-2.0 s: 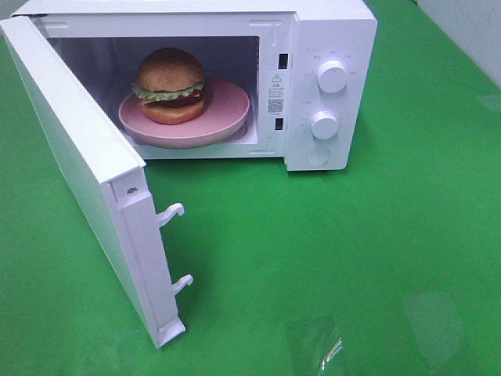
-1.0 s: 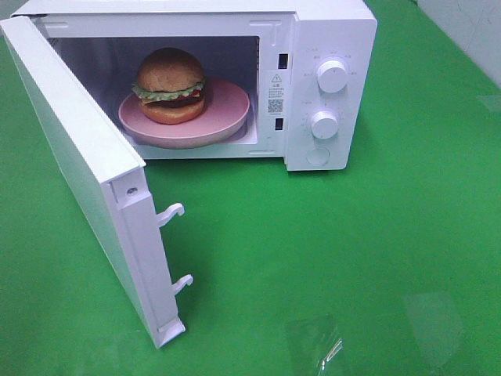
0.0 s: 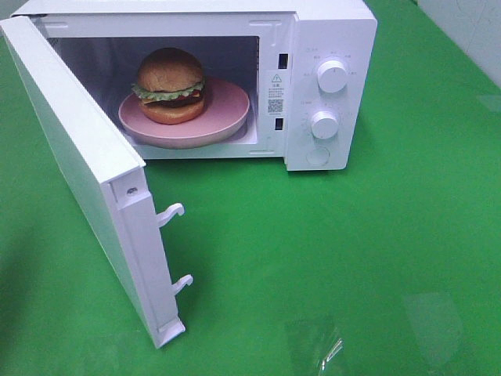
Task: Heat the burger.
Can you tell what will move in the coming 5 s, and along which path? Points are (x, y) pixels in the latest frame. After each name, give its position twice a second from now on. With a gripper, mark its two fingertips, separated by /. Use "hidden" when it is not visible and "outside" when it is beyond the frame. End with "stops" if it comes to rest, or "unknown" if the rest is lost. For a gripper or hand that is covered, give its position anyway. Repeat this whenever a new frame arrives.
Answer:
white microwave door: (88, 171) (88, 171) (88, 171) (88, 171) (110, 160) (141, 138) (155, 120) (160, 112) (163, 108) (165, 104) (166, 101)
left gripper: outside outside outside (38, 142)/(40, 148) (78, 137)/(80, 143) (123, 120)/(125, 126) (164, 100)/(167, 106) (181, 84)/(184, 89) (210, 84)/(213, 89) (234, 80)/(237, 85) (255, 80)/(258, 85)

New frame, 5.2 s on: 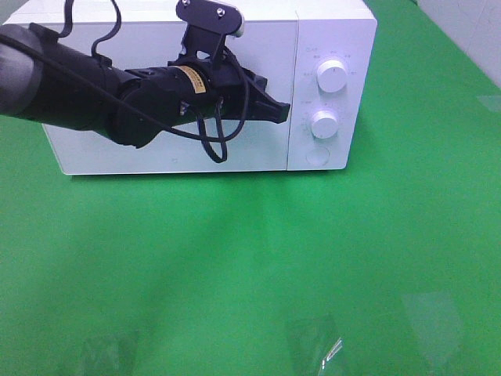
left gripper: (263, 81)/(266, 85) (267, 81)/(270, 85) (267, 114)/(271, 118) (250, 151)/(254, 152) (186, 180)/(191, 180) (69, 170)/(74, 170) outside outside outside outside outside

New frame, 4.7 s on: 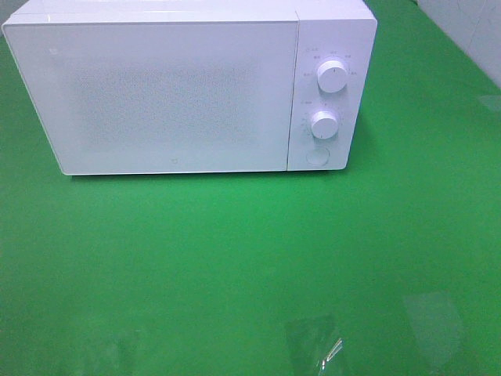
right gripper: outside outside outside outside outside outside outside outside (430, 107)/(499, 106) (407, 115)/(484, 114) (350, 145)/(434, 144)

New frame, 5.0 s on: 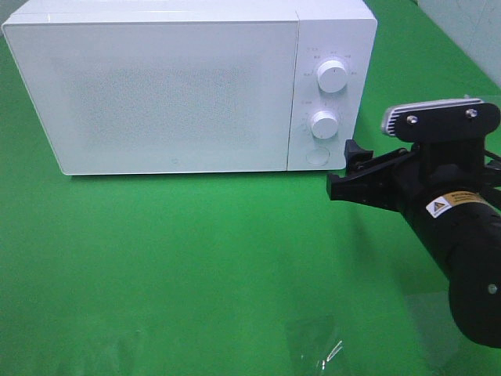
right gripper: (350, 145)/(434, 144) (322, 134)/(404, 132) (308, 125)/(386, 124) (294, 118)/(373, 118) (294, 116)/(371, 117) (297, 118)/(363, 118) (310, 121)/(338, 121) (311, 120)/(336, 123) (319, 114)/(323, 133) (321, 112)/(319, 137) (320, 112)/(320, 137)

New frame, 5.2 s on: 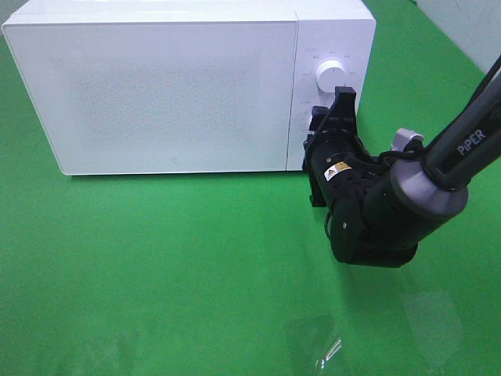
right gripper: (319, 112)/(321, 137) (297, 123)/(299, 158) (290, 124)/(294, 166) (286, 127)/(292, 161) (275, 142)/(280, 152) (279, 156)/(283, 161) (335, 188)/(340, 197) (395, 202)/(403, 215) (476, 204)/(485, 219) outside outside

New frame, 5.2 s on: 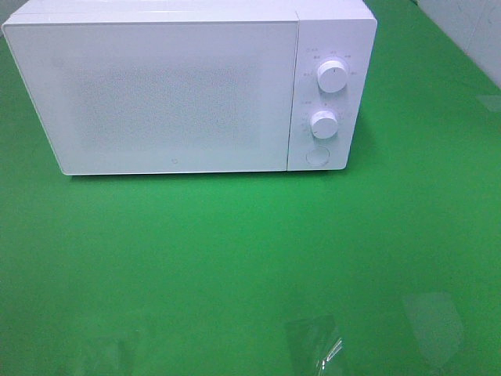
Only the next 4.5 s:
right gripper: outside outside outside outside outside (489, 76)/(494, 66) (465, 110)/(471, 102) (405, 162)/(408, 156) (373, 182)/(372, 175) (349, 168)/(348, 162)

